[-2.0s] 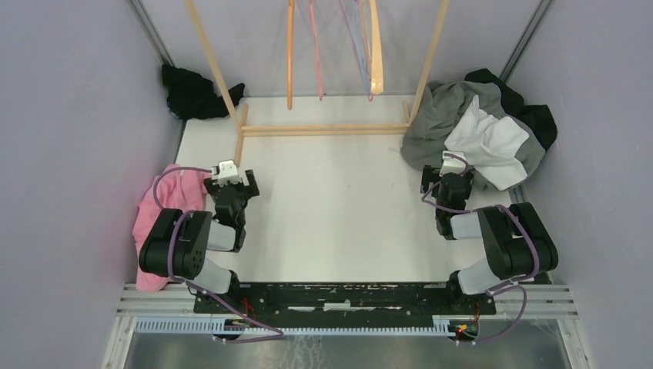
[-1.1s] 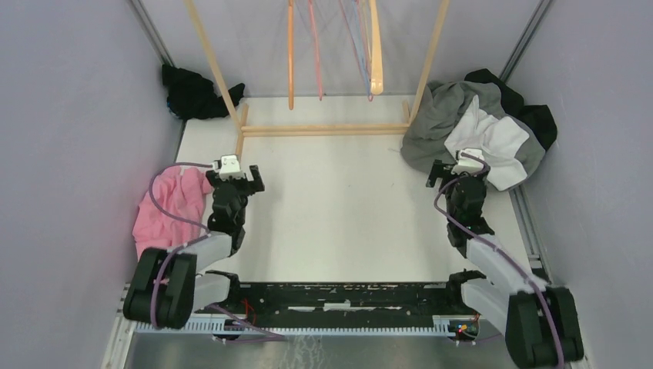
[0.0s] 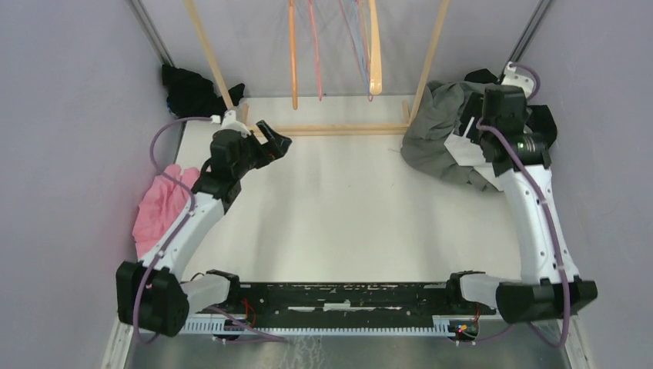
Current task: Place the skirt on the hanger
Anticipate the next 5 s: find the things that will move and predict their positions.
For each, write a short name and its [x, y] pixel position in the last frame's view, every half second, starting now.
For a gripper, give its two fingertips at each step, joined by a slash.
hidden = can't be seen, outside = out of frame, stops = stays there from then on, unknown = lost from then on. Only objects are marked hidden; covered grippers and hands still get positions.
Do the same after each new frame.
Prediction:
white skirt: [489, 143] [489, 143] [489, 143] [489, 145] [490, 150] [464, 163] [415, 180] [380, 187] [357, 193] [353, 190] [351, 186]
robot's left gripper: [268, 149]/[289, 140] [289, 171]/[314, 166] [295, 180]/[321, 178] [299, 185]/[325, 184] [302, 186]/[328, 186] [296, 182]/[323, 181] [284, 170]/[312, 168] [303, 215]/[324, 216] [305, 206]/[323, 208] [305, 204]/[317, 205] [313, 209]/[316, 205]
robot's right gripper: [466, 125]/[496, 135] [476, 133]/[494, 141] [475, 139]/[490, 147] [472, 143]/[480, 148] [473, 146]/[473, 146] [469, 127]/[469, 127] [414, 138]/[414, 138] [375, 148]/[375, 148] [352, 157]/[352, 157] [355, 148]/[355, 148] [354, 143]/[354, 143]

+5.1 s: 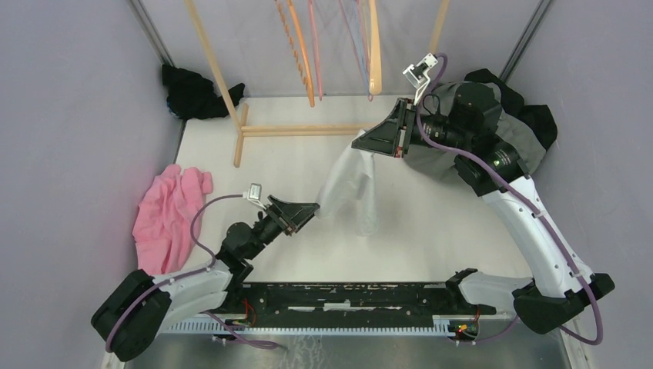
white skirt: [350, 186] [351, 192] [353, 200] [364, 211] [360, 199] [356, 192] [354, 187] [355, 186] [350, 198] [333, 215] [319, 202]
robot's left gripper: [315, 210]/[318, 204] [319, 205]/[318, 196] [322, 190]/[322, 190] [318, 188]/[324, 184] [324, 214]/[328, 209] [323, 215]/[324, 210] [324, 212]/[324, 207] [327, 205]/[327, 205] [306, 172]/[306, 172] [302, 188]/[302, 188] [286, 170]/[286, 170]
robot's right gripper: [354, 142]/[354, 142] [356, 147]/[356, 147] [359, 161]/[359, 161] [365, 177]/[365, 177] [362, 158]/[362, 158] [359, 145]/[359, 145] [357, 138]/[357, 138] [354, 141]/[354, 141] [371, 163]/[371, 163] [369, 192]/[369, 192] [360, 181]/[366, 183]

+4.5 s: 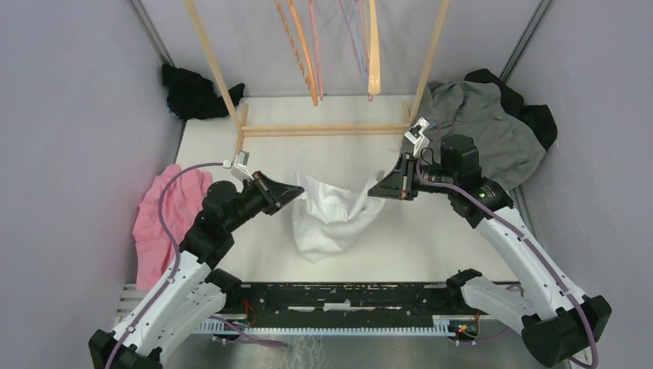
white skirt: [333, 215] [319, 202] [311, 195] [311, 195] [311, 195] [311, 195] [311, 194] [313, 188] [315, 180] [317, 172] [322, 171]
robot's left gripper: [302, 188]/[302, 188] [287, 170]/[287, 170] [275, 155]/[284, 146] [263, 152]/[278, 140] [260, 162]/[275, 150] [262, 159]/[277, 149] [273, 153]/[273, 153] [277, 137]/[277, 137] [272, 123]/[272, 123] [273, 132]/[273, 132] [274, 142]/[274, 142]
robot's right gripper: [369, 192]/[369, 192] [360, 182]/[366, 184] [358, 173]/[370, 176] [356, 171]/[366, 170] [342, 151]/[354, 150] [346, 151]/[358, 150] [348, 153]/[349, 153] [358, 142]/[358, 142] [365, 135]/[365, 135] [372, 140]/[372, 140] [364, 128]/[364, 128]

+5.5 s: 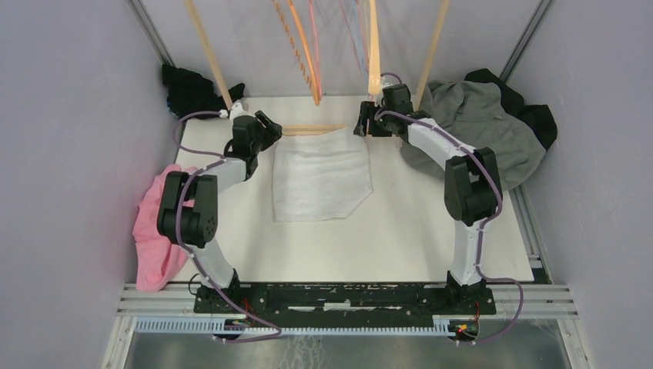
white skirt: [321, 174] [321, 174] [321, 174] [321, 175] [322, 179] [327, 187] stops
wooden hanger: [375, 43] [375, 43] [375, 43] [375, 43] [375, 43] [375, 43] [375, 43] [375, 43] [375, 43] [380, 42] [388, 39]
robot's left gripper: [267, 135]/[280, 126] [300, 157]/[308, 154] [297, 191]/[297, 191] [292, 199]/[292, 199] [289, 206]/[289, 206] [290, 215]/[290, 215] [284, 202]/[305, 195] [284, 194]/[307, 187] stops
robot's right gripper: [356, 131]/[371, 132] [365, 187]/[379, 186] [359, 196]/[373, 195] [352, 207]/[365, 205] [363, 214]/[366, 214] [364, 248]/[370, 246] [361, 191]/[377, 184] [364, 184]/[380, 177] [359, 155]/[374, 149] [362, 92]/[375, 89] [369, 56]/[380, 53]

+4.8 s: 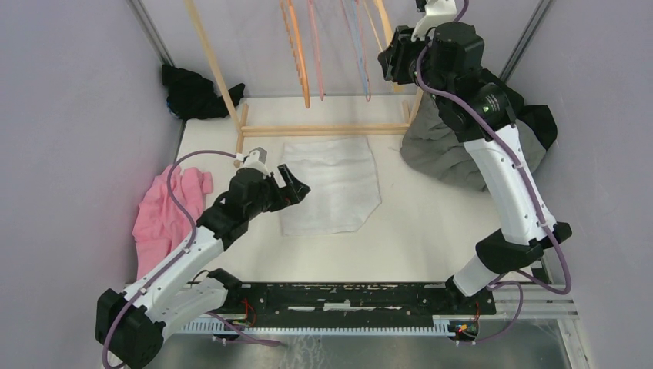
pink wire hanger: [315, 43] [315, 43] [315, 43] [315, 43] [315, 43] [315, 43] [318, 43] [320, 41] [320, 39] [345, 43] [345, 103]
robot's right gripper: [379, 55]/[393, 53] [361, 57]/[373, 55] [365, 53]/[378, 50] [354, 65]/[362, 63] [344, 71]/[354, 69] [324, 67]/[336, 66] [311, 73]/[325, 72] [323, 67]/[323, 67] [320, 66]/[320, 66] [355, 80]/[355, 80] [379, 148]/[379, 148]

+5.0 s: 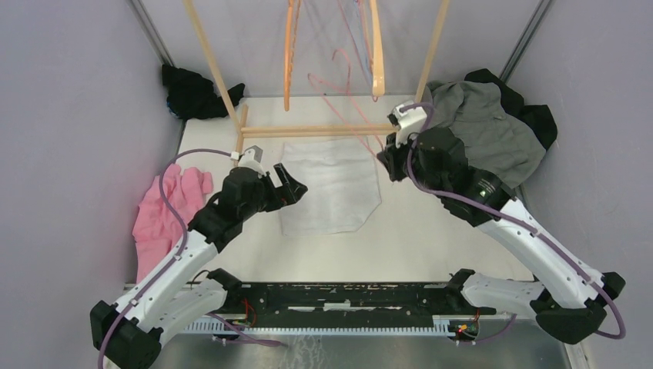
pink wire hanger: [345, 107] [330, 194] [322, 219] [324, 228] [325, 229] stops
orange plastic hanger: [291, 47] [282, 44] [282, 40] [287, 36] stops
robot's left gripper: [283, 194]/[305, 188] [285, 198]/[306, 193] [286, 226]/[307, 222] [279, 235]/[302, 229] [278, 235]/[300, 227] [278, 234]/[298, 227] [281, 231]/[302, 224] [283, 231]/[297, 227] [282, 233]/[298, 228] [284, 231]/[291, 230] [286, 225]/[286, 225]
robot's right gripper: [379, 153]/[379, 153] [360, 222]/[360, 222] [349, 247]/[349, 247] [351, 254]/[351, 254] [353, 253]/[353, 253] [354, 254]/[354, 254] [354, 259]/[354, 259] stops

